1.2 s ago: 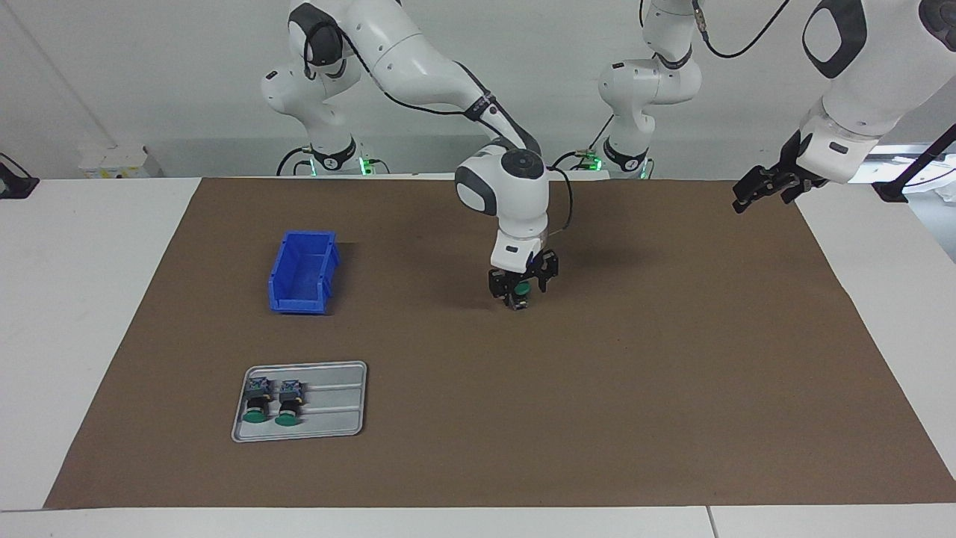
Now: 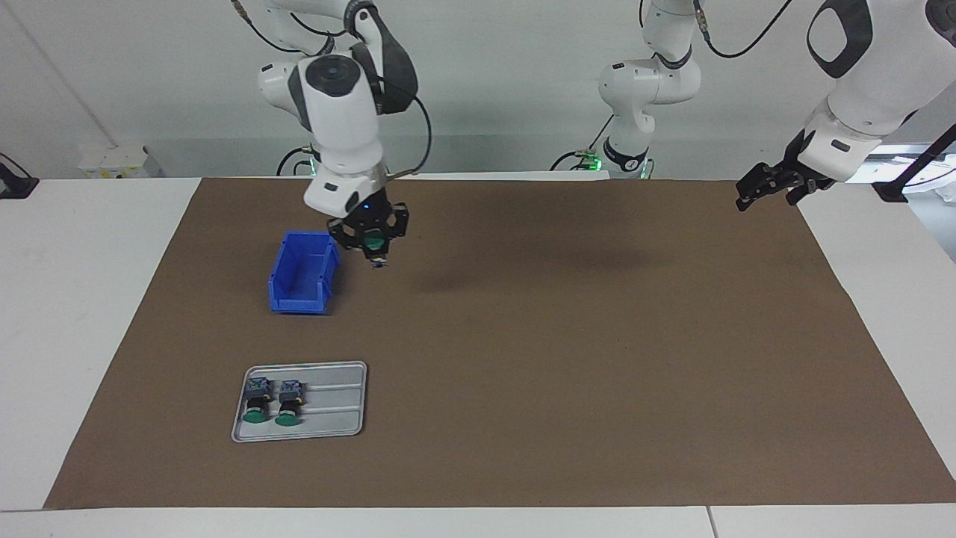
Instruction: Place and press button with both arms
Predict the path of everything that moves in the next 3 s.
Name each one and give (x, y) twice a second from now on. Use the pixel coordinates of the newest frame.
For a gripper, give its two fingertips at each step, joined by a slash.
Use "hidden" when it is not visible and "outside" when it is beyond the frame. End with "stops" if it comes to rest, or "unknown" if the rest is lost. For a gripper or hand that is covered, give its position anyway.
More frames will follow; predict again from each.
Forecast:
green push button: (375, 250) (349, 255) (323, 259) (296, 264) (300, 274) (304, 284) (306, 290)
robot's right gripper: (364, 255)/(381, 251) (308, 256)/(324, 253) (302, 264)/(317, 261) (292, 266)/(307, 264) (281, 271)/(318, 264) (247, 234)/(295, 225) (184, 183)/(240, 180)

